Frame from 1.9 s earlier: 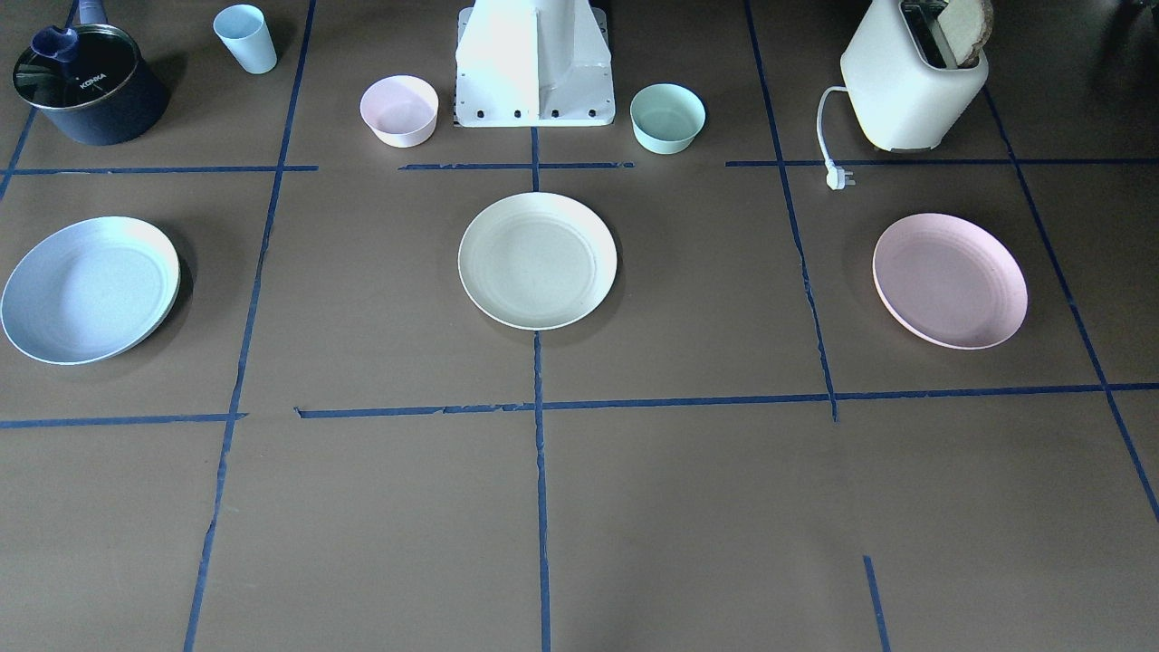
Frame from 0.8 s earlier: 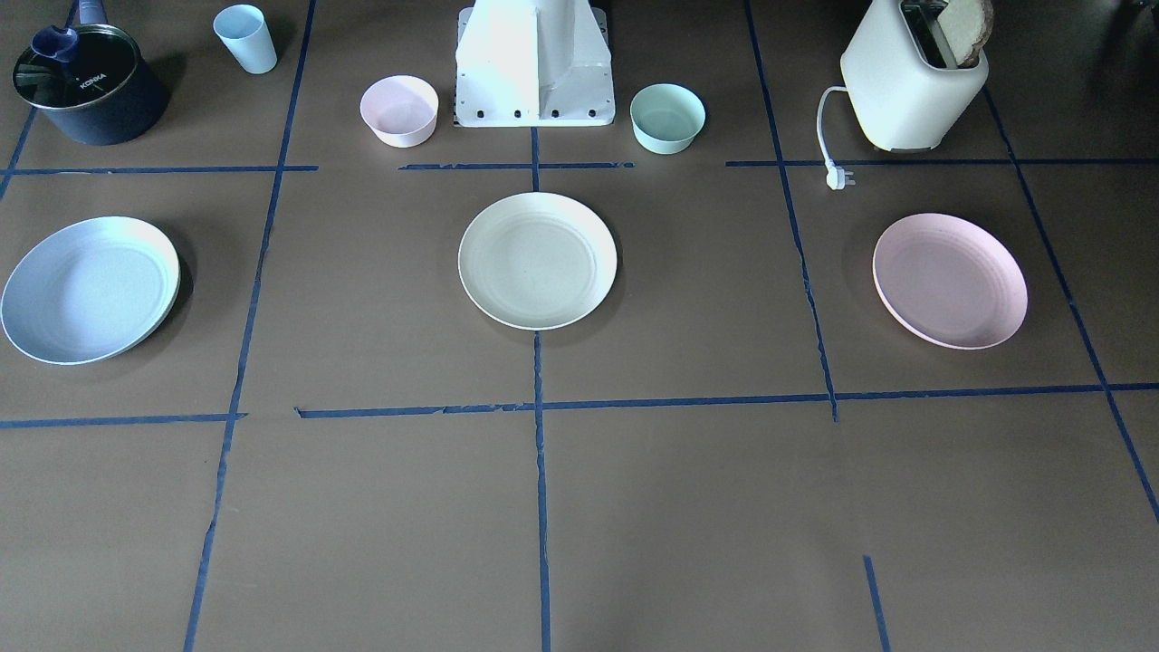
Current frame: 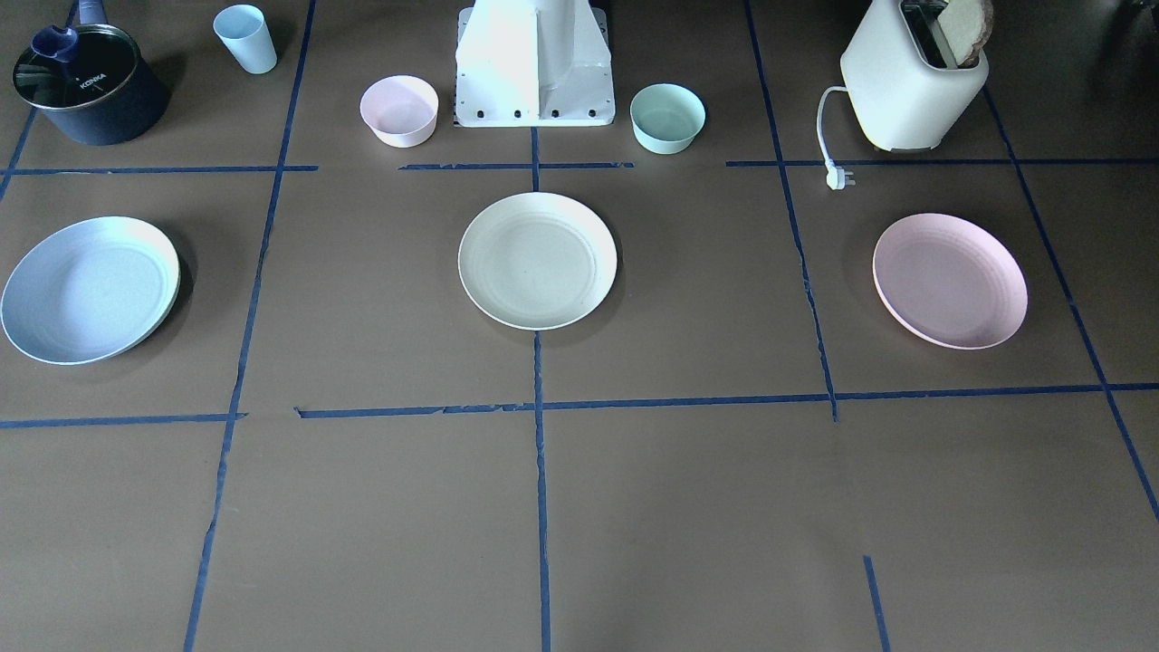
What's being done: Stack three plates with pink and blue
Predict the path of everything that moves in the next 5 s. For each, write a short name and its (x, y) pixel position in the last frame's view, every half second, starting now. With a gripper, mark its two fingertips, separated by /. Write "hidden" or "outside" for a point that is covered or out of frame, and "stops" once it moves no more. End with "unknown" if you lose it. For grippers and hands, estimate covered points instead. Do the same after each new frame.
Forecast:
pink plate: (949, 281) (949, 281) (949, 281) (949, 281) (949, 281) (944, 283) (926, 289) (908, 296) (764, 275) (652, 255) (578, 240)
robot's left gripper: outside outside/(1122, 201) (1130, 249)/(1073, 244) (1077, 262)/(1025, 262) (1051, 273)/(1000, 271) (1041, 279)/(992, 278) (1021, 281)/(995, 280) (992, 284)/(987, 284) (871, 276)/(868, 275) (686, 239)/(683, 238) (639, 234)/(636, 233)

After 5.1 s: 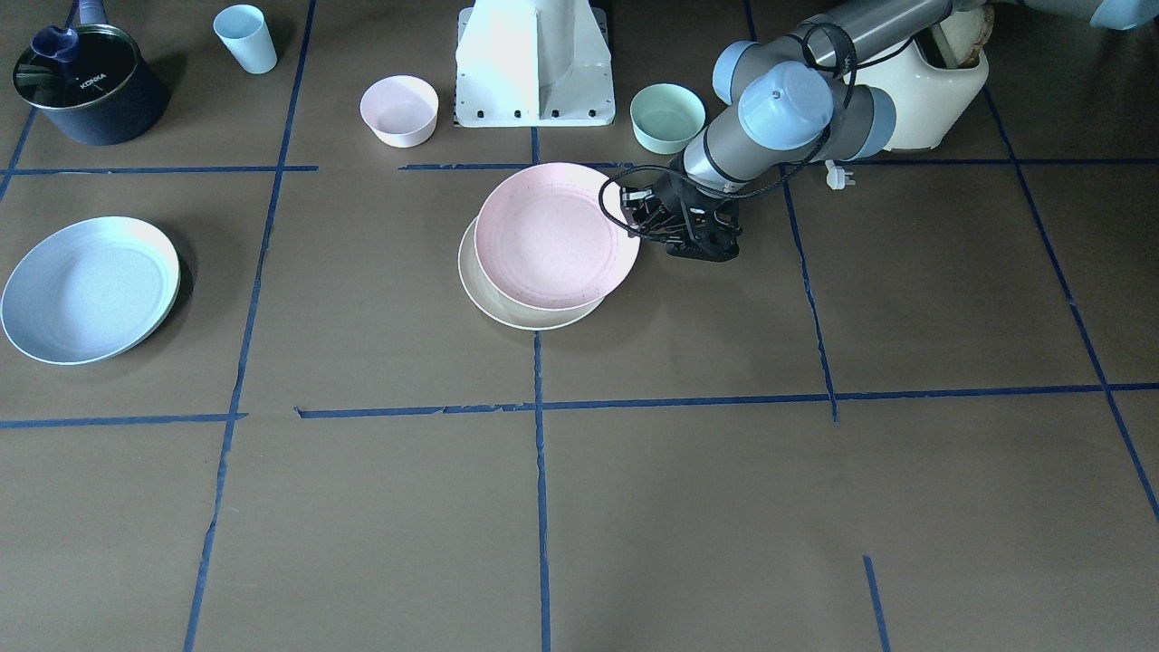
pink plate: (556, 235) (538, 255) stops
light blue plate: (91, 290) (91, 290) (91, 290) (91, 290) (111, 292) (166, 298) (220, 304) (356, 284) (504, 261) (532, 259) (535, 256)
robot's left gripper: (632, 235)/(629, 234) (639, 244)/(611, 239) (698, 232)/(643, 221) (708, 221)/(653, 212) (709, 220)/(653, 211) (709, 219)/(653, 210) (721, 209)/(666, 199) (731, 209)/(676, 199) (733, 211)/(678, 202) (733, 211)/(678, 202) (752, 217)/(697, 210)
robot's right gripper: outside outside outside (30, 283)/outside (64, 295)/(12, 304) (56, 301)/(40, 303) (142, 304)/(139, 304) (341, 288)/(338, 289) (440, 260)/(438, 260) (466, 252)/(462, 253) (462, 238)/(420, 248)

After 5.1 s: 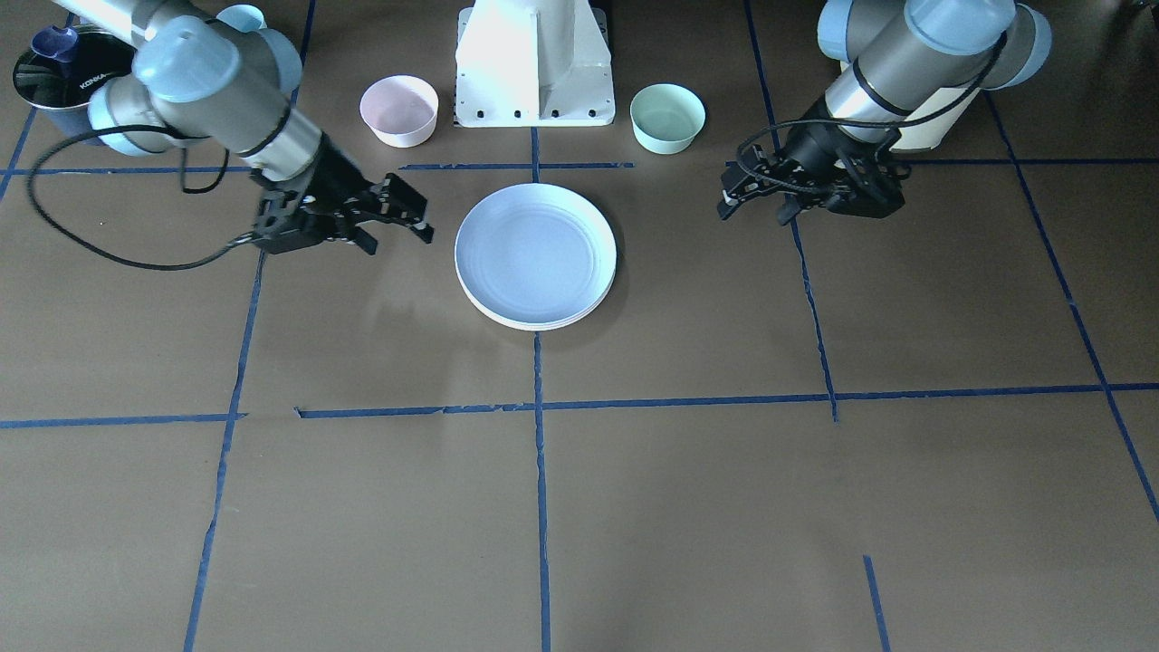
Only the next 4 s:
robot's left gripper: (781, 223)/(726, 217) (945, 238)/(885, 227) (1136, 225)/(1062, 211) outside/(1134, 181) outside/(1135, 183) stops
robot's right gripper: (417, 240)/(368, 251) (152, 282)/(94, 296) outside outside outside stops

